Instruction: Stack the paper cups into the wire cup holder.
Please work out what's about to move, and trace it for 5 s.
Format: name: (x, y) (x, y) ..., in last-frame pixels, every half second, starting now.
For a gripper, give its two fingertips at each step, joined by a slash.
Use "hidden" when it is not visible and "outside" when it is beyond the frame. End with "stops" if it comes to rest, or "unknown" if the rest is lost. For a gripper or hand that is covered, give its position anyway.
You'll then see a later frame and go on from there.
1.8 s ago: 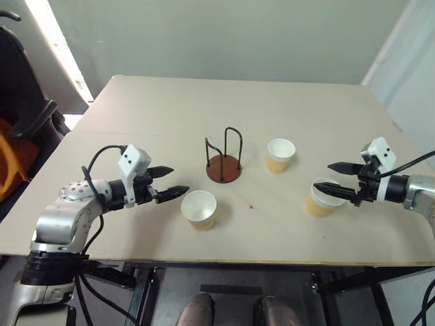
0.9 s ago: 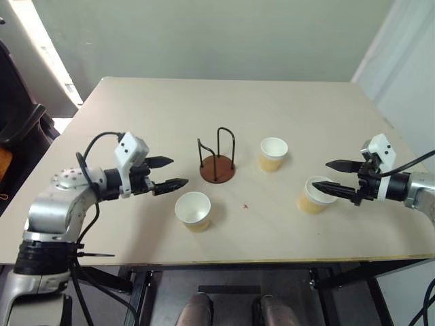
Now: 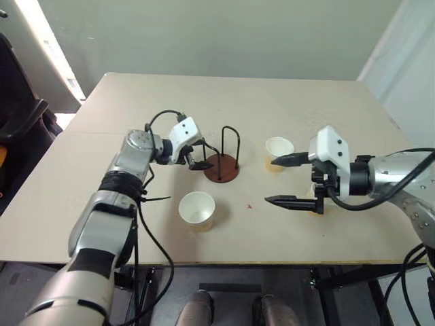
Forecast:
wire cup holder with wooden base: (221, 157) (232, 161) (253, 185) (262, 203) (262, 206) (260, 207) (260, 206) (259, 204) stops
yellow paper cup: (322, 197) (325, 198) (326, 198) (327, 198) (328, 198) (327, 198) (323, 192) (318, 174) (291, 159) (271, 178) (266, 194)
left gripper: (205, 141)/(214, 165) (226, 150)/(229, 160) (253, 174)/(252, 177) (265, 188)/(263, 195) (262, 181)/(255, 202) (243, 162)/(235, 193) (223, 156)/(219, 191) (208, 160)/(211, 196) (208, 159)/(210, 195) (206, 161)/(209, 197) (207, 149)/(215, 181)
right gripper: (271, 162)/(264, 199) (279, 166)/(272, 201) (299, 181)/(292, 215) (312, 191)/(306, 224) (317, 189)/(310, 223) (321, 190)/(315, 221) (321, 190)/(317, 209) (317, 178)/(315, 184) (297, 165)/(295, 172) (278, 180)/(280, 189) (280, 163)/(284, 180)

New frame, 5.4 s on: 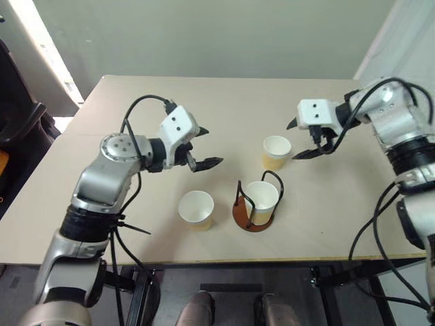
yellow paper cup: (276, 153) (274, 153) (271, 152) (268, 152) (269, 168) (260, 189) (256, 199) (257, 199) (262, 199) (264, 200) (268, 201)
yellow paper cup: (196, 211) (196, 211) (195, 211) (194, 212) (194, 211) (192, 211) (191, 211) (190, 208) (211, 179) (261, 152) (266, 177)
left gripper: (209, 132)/(224, 159) (214, 143)/(225, 171) (215, 158)/(221, 190) (216, 173)/(217, 209) (214, 177)/(215, 213) (206, 181)/(206, 217) (201, 193)/(196, 226) (197, 207)/(190, 230) (209, 192)/(212, 200) (253, 163)/(256, 176) (262, 180)/(257, 194)
right gripper: (286, 129)/(291, 158) (279, 144)/(283, 168) (277, 151)/(277, 169) (275, 158)/(272, 170) (274, 175)/(273, 188) (262, 176)/(277, 203) (250, 172)/(271, 208) (254, 171)/(267, 211) (298, 181)/(306, 222) (318, 175)/(316, 212) (323, 177)/(319, 213)

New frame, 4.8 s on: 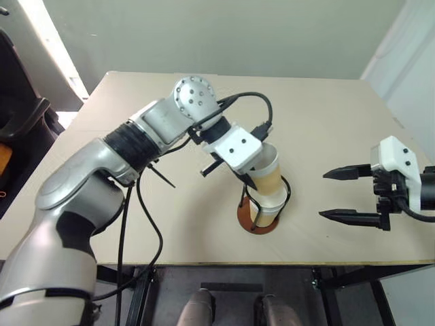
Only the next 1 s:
yellow paper cup: (263, 169) (271, 190) (265, 194)
left gripper: (258, 177)/(258, 190) (268, 186)/(257, 200) (248, 166)/(229, 190)

